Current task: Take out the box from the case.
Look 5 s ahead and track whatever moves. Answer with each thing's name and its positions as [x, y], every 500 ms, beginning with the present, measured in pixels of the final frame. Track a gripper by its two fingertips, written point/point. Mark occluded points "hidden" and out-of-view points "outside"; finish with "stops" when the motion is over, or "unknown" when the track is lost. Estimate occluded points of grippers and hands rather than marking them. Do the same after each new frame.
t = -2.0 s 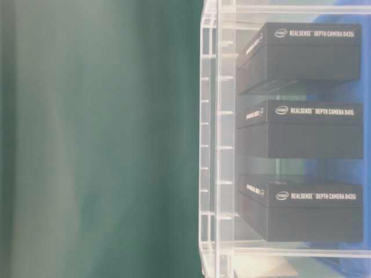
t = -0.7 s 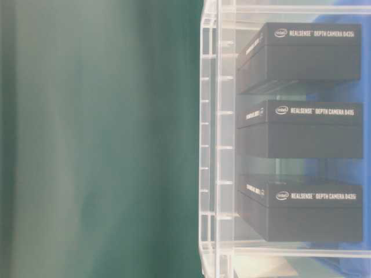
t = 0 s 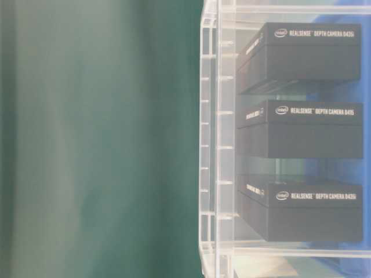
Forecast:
right gripper: outside [159, 1]/[150, 57] [172, 73]/[163, 131] [177, 100]/[167, 158] [180, 106]/[169, 164] [185, 107]/[176, 164] [191, 107]/[183, 164] [207, 107]/[201, 163] [237, 105]/[232, 160] [257, 103]/[255, 158] [279, 101]/[277, 159]

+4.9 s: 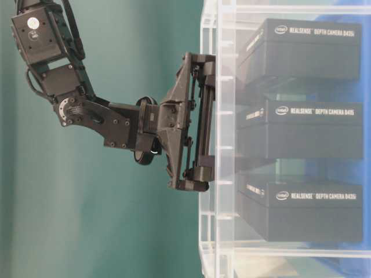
black RealSense D415 box: [300, 130] [301, 128] [298, 125] [264, 125] [209, 128] [154, 130] [143, 130] [141, 128] [138, 124] [124, 117] [109, 110]
right gripper: [278, 101]/[276, 160] [282, 101]/[281, 158] [280, 99]/[278, 155] [246, 100]/[244, 154] [193, 104]/[190, 157] [140, 107]/[137, 159] [129, 108]/[126, 160] [127, 106]/[124, 158] [124, 102]/[121, 155] [102, 86]/[98, 163] [80, 70]/[75, 171]

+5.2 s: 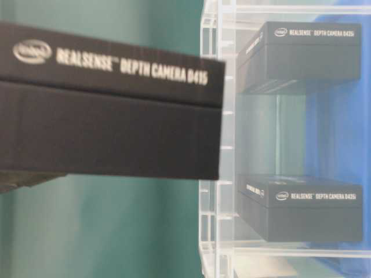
black RealSense D415 box: [104, 108] [107, 103] [148, 86] [256, 92] [317, 91] [343, 99] [348, 114] [351, 126] stops
right gripper: [72, 65]/[67, 174] [71, 58]/[66, 173] [108, 55]/[104, 158] [215, 61]/[213, 163] [312, 54]/[313, 157] [370, 49]/[370, 155] [370, 55]/[370, 170] [355, 59]/[353, 181] [281, 56]/[275, 172] [208, 52]/[197, 164] [168, 24]/[154, 89]

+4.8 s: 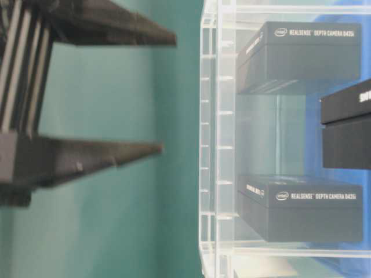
right gripper: [176, 40]/[163, 148] [157, 0]/[140, 0] outside outside outside outside outside outside outside outside outside
left gripper: outside outside outside outside outside outside [89, 268]/[100, 277] [89, 221]/[99, 261] [93, 178]/[102, 238] [100, 171]/[109, 232] [108, 172]/[115, 232]

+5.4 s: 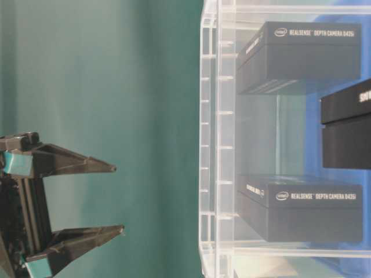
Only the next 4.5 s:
black RealSense D435i box: [300, 208] [300, 208] [300, 208] [300, 208] [300, 208] [294, 210] [285, 212] [276, 215] [217, 213] [127, 222]
left gripper: [116, 169]/[123, 228] [144, 170]/[151, 229] [178, 170]/[184, 227] [219, 171]/[224, 228] [255, 172]/[257, 229] [259, 176]/[260, 231] [251, 179]/[251, 235] [243, 183]/[242, 238] [183, 184]/[182, 238] [102, 193]/[103, 247]

